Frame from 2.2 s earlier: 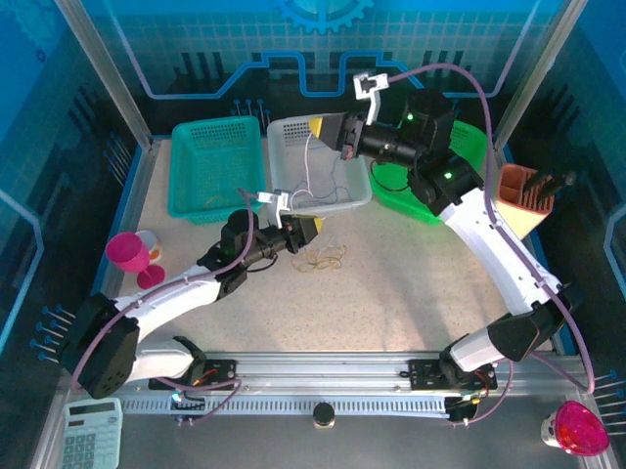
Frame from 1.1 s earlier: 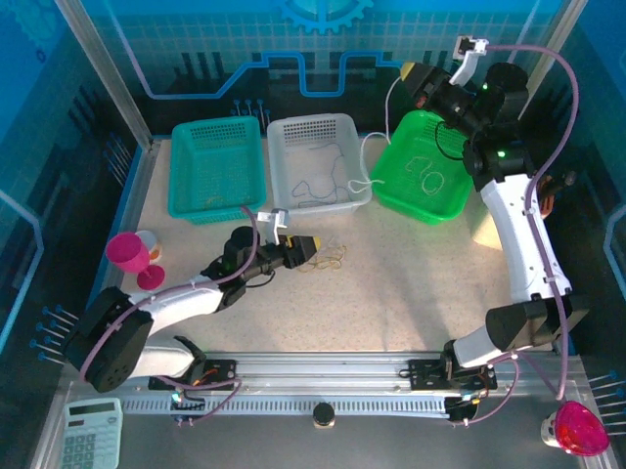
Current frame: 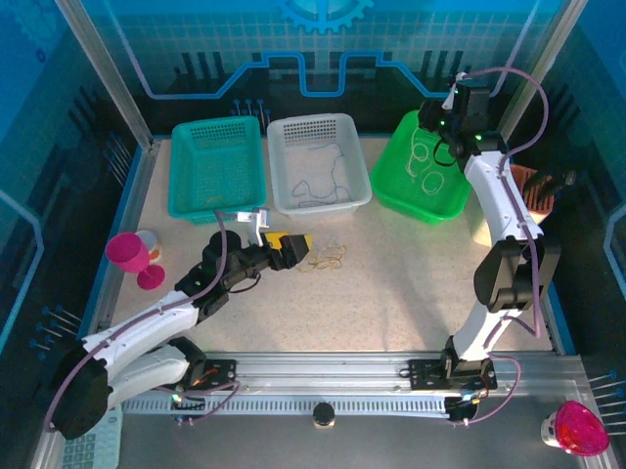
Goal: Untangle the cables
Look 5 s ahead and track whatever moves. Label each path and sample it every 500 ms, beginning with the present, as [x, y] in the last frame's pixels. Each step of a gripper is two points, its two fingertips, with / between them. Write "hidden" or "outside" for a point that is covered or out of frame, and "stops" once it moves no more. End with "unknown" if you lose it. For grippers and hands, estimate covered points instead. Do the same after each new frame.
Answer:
white cable: [417, 153] [412, 179] hidden [411, 185] stops
yellow cable: [315, 261] [315, 261] [315, 261] [315, 261] [315, 261] [315, 261] [314, 261] [313, 258] [310, 245] [305, 227] [299, 211]
yellow cable: [331, 258] [331, 258] [331, 258] [331, 258] hidden hidden hidden hidden [320, 260] [316, 254] [313, 250]
yellow cable: [322, 260] [322, 260] [322, 260] [322, 260] [322, 260] hidden hidden hidden [316, 256] [313, 250] [310, 244]
robot's left gripper: [290, 235]/[310, 237] [283, 238]/[306, 238] [265, 250]/[291, 242] [259, 256]/[286, 245] [259, 256]/[286, 244] [257, 256]/[283, 243] [255, 256]/[281, 244] [253, 259]/[279, 246] [265, 252]/[291, 247] [278, 241]/[302, 243] [296, 220]/[321, 225]
robot's right gripper: [424, 110]/[429, 112] [412, 112]/[432, 120] [338, 201]/[357, 201] [328, 259]/[342, 254] [315, 263]/[325, 258] [309, 272]/[319, 267] [311, 270]/[312, 270] [308, 251]/[309, 251] [308, 233]/[309, 233] [309, 219]/[309, 219] [303, 208]/[304, 208]

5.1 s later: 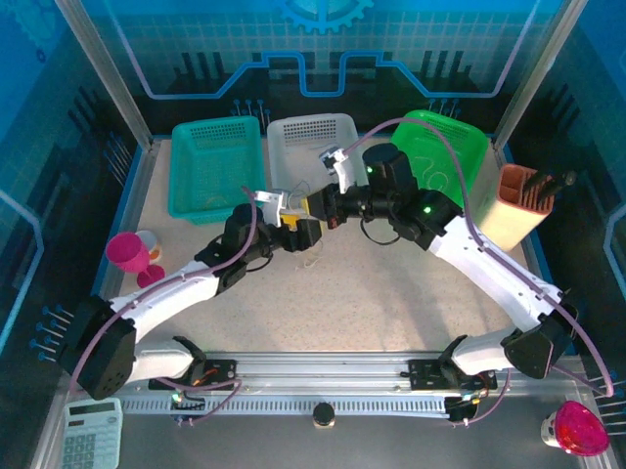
yellow cable: [297, 208] [304, 174] [315, 130] [326, 89] [297, 120] [263, 151] [237, 181] [233, 199] stops
yellow cable: [312, 249] [309, 239] [321, 242] [333, 244] stops
robot's left gripper: [299, 218]/[321, 223] [309, 233]/[318, 234] [317, 244]/[323, 244] [313, 241]/[330, 242] [276, 228]/[301, 226] [225, 240]/[250, 225] [221, 246]/[246, 229] [221, 246]/[246, 229] [243, 247]/[269, 233] [258, 249]/[284, 236] [264, 251]/[290, 238]
robot's right gripper: [303, 202]/[304, 202] [310, 162]/[310, 161] [336, 107]/[336, 107] [338, 98]/[338, 98] [313, 121]/[314, 121] [256, 145]/[256, 145] [238, 173]/[250, 173] [243, 166]/[258, 166] [315, 192]/[331, 191] [331, 250]/[347, 249] [319, 261]/[334, 262]

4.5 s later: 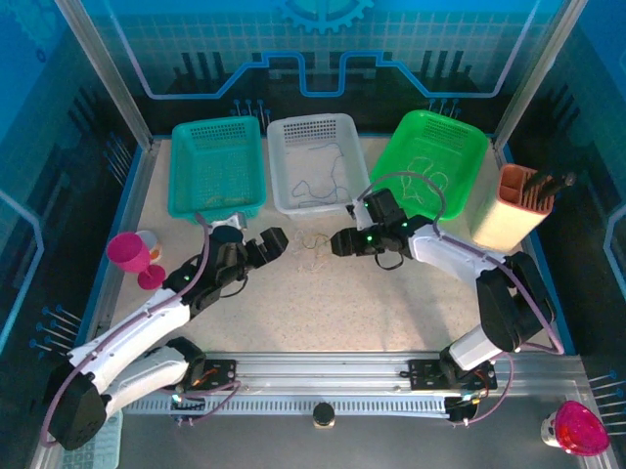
white cable: [311, 253] [311, 253] [311, 253] [311, 253] [311, 253] [311, 252] [311, 248] [312, 242] stops
yellow cable: [332, 247] [332, 247] [332, 247] [332, 247] [332, 247] [330, 247] [324, 245] [322, 238] stops
robot's left gripper: [257, 249]/[283, 236] [264, 251]/[290, 238] [265, 251]/[291, 238] [266, 250]/[292, 238] [266, 250]/[292, 237] [266, 250]/[292, 237] [266, 250]/[292, 237] [272, 250]/[296, 237] [289, 245]/[306, 232] [303, 247]/[316, 233] [305, 247]/[312, 229]
robot's right gripper: [333, 247]/[349, 246] [319, 260]/[334, 260] [320, 267]/[330, 268] [323, 265]/[324, 265] [317, 264]/[330, 265] [318, 264]/[323, 265] [322, 251]/[322, 251] [322, 231]/[322, 231] stops

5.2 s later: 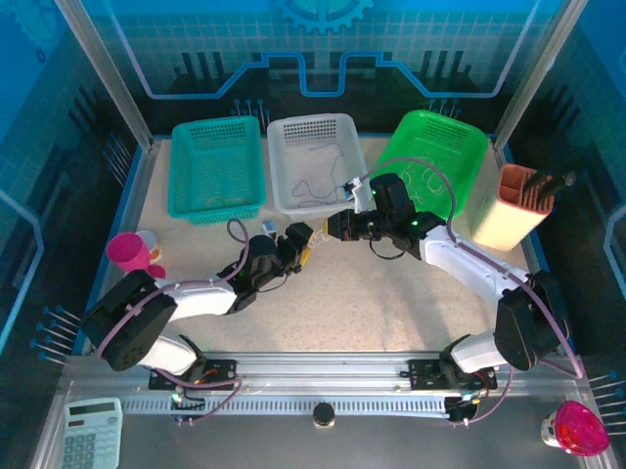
white cable: [316, 238] [318, 238] [318, 233] [318, 231] [319, 231] [320, 229] [320, 229] [319, 229] [315, 225] [310, 221] [307, 218]
yellow cable: [321, 234] [322, 234] [323, 229] [324, 227] [324, 227] [324, 226] [324, 224] [322, 224] [325, 231] [328, 240] [331, 248]
robot's left gripper: [308, 248]/[314, 229] [312, 242]/[312, 241] [306, 252]/[308, 241] [304, 255]/[308, 241] [304, 254]/[307, 237] [307, 250]/[309, 231] [304, 250]/[307, 231] [308, 244]/[310, 227] [308, 235]/[308, 235] [290, 214]/[290, 214] [284, 176]/[285, 176]
robot's right gripper: [324, 227]/[325, 227] [330, 222]/[330, 222] [334, 218]/[334, 218] [334, 215]/[334, 215] [334, 215]/[334, 215] [333, 213]/[333, 213] [334, 207]/[335, 207] [332, 207]/[332, 207] [334, 205]/[334, 205] [347, 222]/[347, 223] [344, 248]/[344, 248]

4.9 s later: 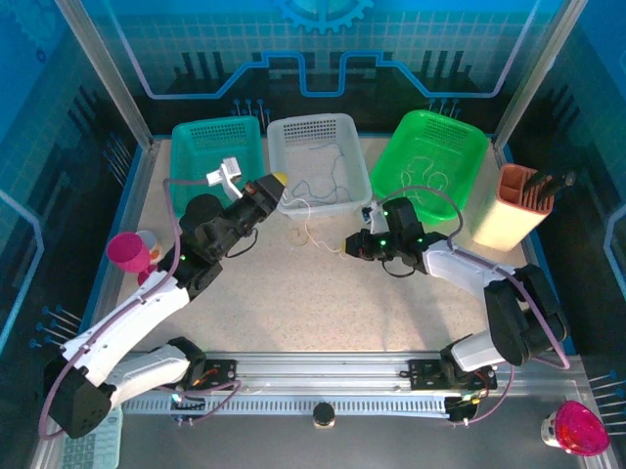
white cable: [306, 218] [309, 221] [312, 225] [313, 229] [313, 231] [319, 228] [331, 221] [335, 211] [330, 202] [325, 189] [345, 150]
yellow cable: [332, 247] [326, 252] [321, 257] [318, 260] [318, 260] [320, 259] [326, 258] [331, 254] [333, 255] [327, 264] [318, 264]
robot's left gripper: [284, 175]/[284, 175] [296, 174]/[297, 174] [301, 180]/[302, 180] [314, 184]/[314, 184] [322, 187]/[322, 187] [323, 184]/[323, 184] [304, 180]/[309, 175] [281, 232]/[299, 231] [297, 234]/[319, 239] [328, 227]/[340, 230] [333, 243]/[335, 243]
robot's right gripper: [344, 248]/[344, 248] [340, 259]/[349, 261] [344, 237]/[359, 237] [332, 216]/[346, 204] [316, 211]/[326, 195] [307, 209]/[309, 207] [327, 201]/[328, 200] [329, 186]/[329, 186] [322, 177]/[322, 177] [310, 176]/[310, 175] [339, 110]/[339, 109]

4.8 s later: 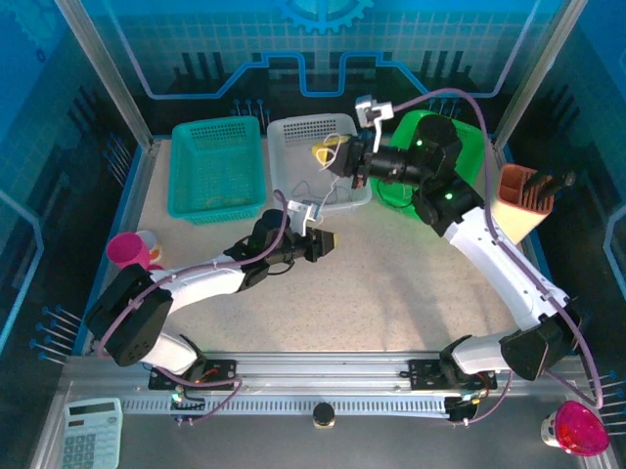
white cable: [330, 168] [363, 130] [394, 111] [414, 111] [421, 119] [418, 135] [414, 153] [414, 166] stops
yellow cable: [323, 254] [314, 275] stops
robot's left gripper: [333, 236]/[337, 237] [331, 248]/[333, 249] [325, 245]/[337, 248] [320, 236]/[335, 240] [316, 231]/[331, 235] [315, 231]/[331, 235] [315, 231]/[331, 235] [313, 230]/[329, 234] [311, 230]/[328, 234] [297, 230]/[320, 231] [276, 254]/[301, 250]
robot's right gripper: [314, 150]/[314, 150] [360, 87]/[360, 86] [405, 65]/[406, 65] [431, 67]/[432, 67] [442, 67]/[443, 68] [457, 57]/[458, 58] [429, 109]/[430, 109] [420, 137]/[432, 143] [424, 141]/[446, 155] [388, 179]/[410, 188] [348, 228]/[368, 230]

